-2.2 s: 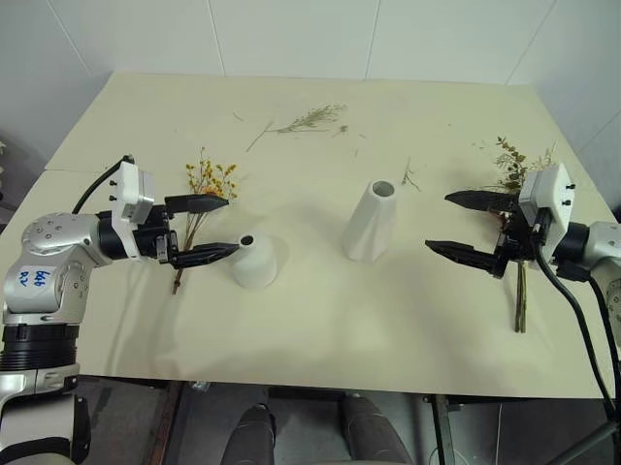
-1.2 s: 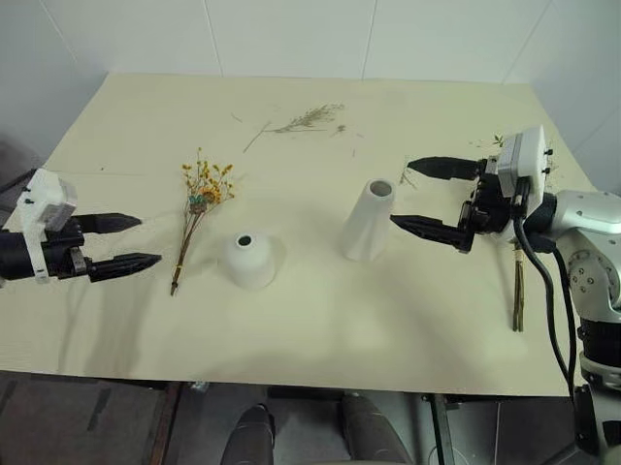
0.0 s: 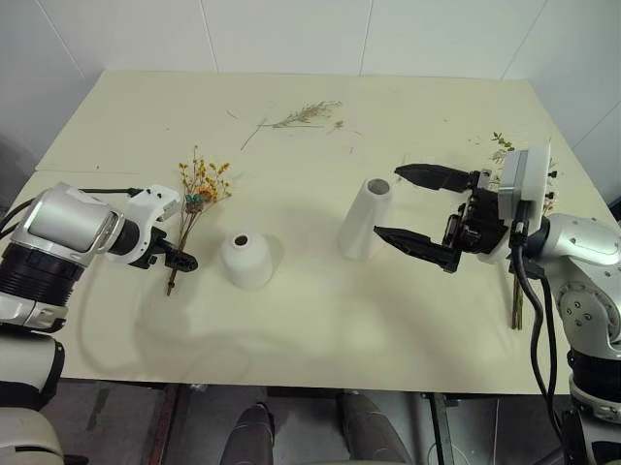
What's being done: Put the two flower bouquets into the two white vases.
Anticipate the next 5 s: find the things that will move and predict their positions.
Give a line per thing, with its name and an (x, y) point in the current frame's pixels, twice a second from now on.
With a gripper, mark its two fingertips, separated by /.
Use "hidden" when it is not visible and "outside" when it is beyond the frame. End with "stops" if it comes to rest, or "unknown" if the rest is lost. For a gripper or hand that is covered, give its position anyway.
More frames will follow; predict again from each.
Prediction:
yellow flower bouquet: (202, 205) (206, 209) (183, 126) (177, 73) (198, 82) (207, 95) (210, 102) (216, 112) (221, 119) (230, 139) (238, 157)
left gripper: (193, 264)/(198, 264) (180, 257)/(184, 259) (181, 193)/(183, 195) (203, 164)/(205, 166) (234, 184)/(236, 187) (246, 197)/(248, 200) (245, 200)/(247, 203) (249, 206)/(251, 209) (250, 210)/(253, 213) (243, 215)/(254, 234) (231, 217)/(241, 260)
right gripper: (394, 171)/(374, 229) (394, 164)/(373, 225) (396, 170)/(378, 231) (398, 176)/(381, 236) (398, 177)/(381, 237) (398, 177)/(381, 236) (399, 175)/(381, 233) (399, 174)/(380, 232) (400, 174)/(380, 231) (400, 176)/(380, 232) (432, 171)/(408, 221)

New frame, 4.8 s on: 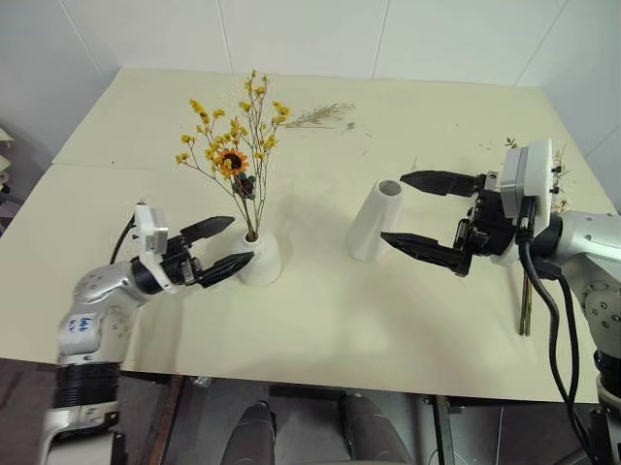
yellow flower bouquet: (238, 157) (239, 157) (225, 159) stops
white and pink flower bouquet: (523, 215) (523, 215) (523, 215) (526, 216) (505, 187) (483, 157) (515, 47) (485, 28) (443, 43) (430, 50) (439, 51)
left gripper: (235, 218)/(254, 254) (225, 216)/(221, 269) (256, 227)/(244, 286) (256, 241)/(248, 302) (256, 236)/(249, 298) (255, 231)/(249, 293) (243, 215)/(242, 272) (246, 204)/(247, 259) (253, 200)/(255, 254) (254, 198)/(258, 250) (255, 197)/(260, 249)
right gripper: (400, 178)/(380, 234) (481, 161)/(450, 201) (517, 219)/(510, 219) (515, 246)/(510, 248) (499, 237)/(496, 239) (484, 228)/(481, 230) (476, 121)/(474, 124) (444, 77)/(441, 81) (400, 108)/(397, 112) (390, 115)/(387, 119) (397, 114)/(394, 119)

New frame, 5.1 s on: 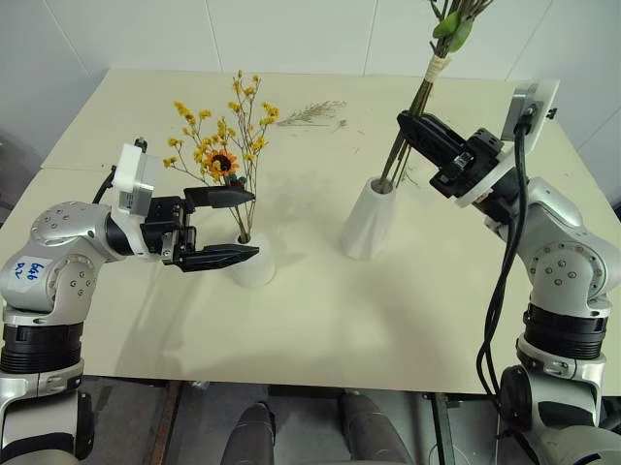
white and pink flower bouquet: (442, 50) (432, 59) (425, 58) (411, 57) (408, 56) (416, 51) (419, 48) (421, 50) (450, 58) (441, 59) (410, 74)
right gripper: (400, 113)/(397, 118) (393, 121)/(390, 125) (388, 120)/(385, 125) (378, 119)/(375, 123) (377, 119)/(374, 123) (384, 115)/(381, 120) (385, 111)/(382, 116) (385, 111)/(382, 115) (405, 117)/(402, 122) (399, 120)/(396, 125) (376, 139)/(374, 144)

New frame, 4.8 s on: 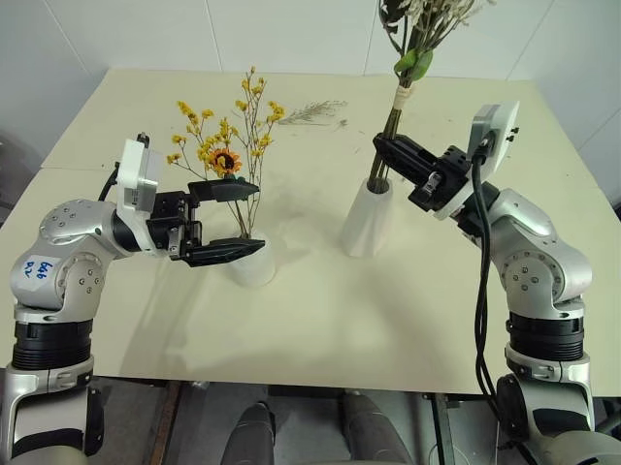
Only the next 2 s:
yellow flower bouquet: (231, 156) (231, 156) (232, 156) (222, 158) (215, 159)
white and pink flower bouquet: (409, 71) (412, 80) (391, 105) (382, 115) (383, 116)
left gripper: (260, 189)/(266, 242) (260, 189)/(266, 241) (261, 188)/(267, 241) (244, 186)/(250, 239) (224, 186)/(232, 237)
right gripper: (376, 136)/(373, 140) (378, 145)/(376, 150) (402, 146)/(375, 170) (444, 164)/(410, 201) (469, 187)/(440, 230)

